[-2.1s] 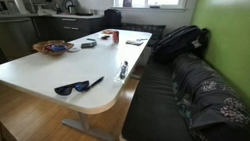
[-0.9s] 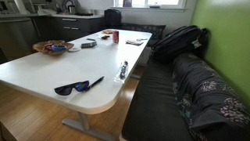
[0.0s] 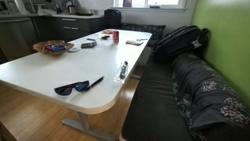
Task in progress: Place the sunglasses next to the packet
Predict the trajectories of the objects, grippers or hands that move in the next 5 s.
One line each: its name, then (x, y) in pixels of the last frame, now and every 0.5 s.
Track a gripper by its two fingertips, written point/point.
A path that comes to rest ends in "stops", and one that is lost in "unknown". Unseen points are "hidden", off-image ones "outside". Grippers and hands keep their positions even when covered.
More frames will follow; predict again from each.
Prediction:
gripper: outside outside outside outside outside (61, 29)/(61, 33) (71, 59)/(72, 54) (71, 57)/(72, 52) (70, 61)/(72, 56) (65, 78)/(68, 69) (64, 90)/(66, 79)

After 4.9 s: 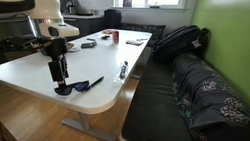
black sunglasses with blue lenses: (72, 88) (72, 88) (71, 89) (73, 81) (76, 69) (89, 54) (98, 46) (104, 43) (111, 42) (117, 42) (122, 42)
gripper: (64, 89)/(66, 79) (69, 95)/(70, 85) (71, 97)/(71, 93) (73, 86)/(72, 85) (81, 69)/(80, 68) (93, 57)/(92, 56) (102, 45)/(101, 45) (105, 44)/(103, 44) (116, 41)/(115, 41) (121, 42)/(120, 42) (125, 41)/(125, 42)

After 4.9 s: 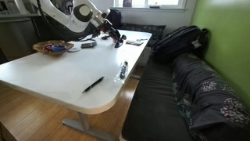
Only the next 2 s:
black sunglasses with blue lenses: (120, 42) (125, 44) (124, 47) (126, 51) (126, 56)
gripper: (123, 42)/(122, 42) (128, 45)/(127, 45) (128, 49)/(127, 48) (129, 52)/(128, 52) (128, 55)/(127, 54)

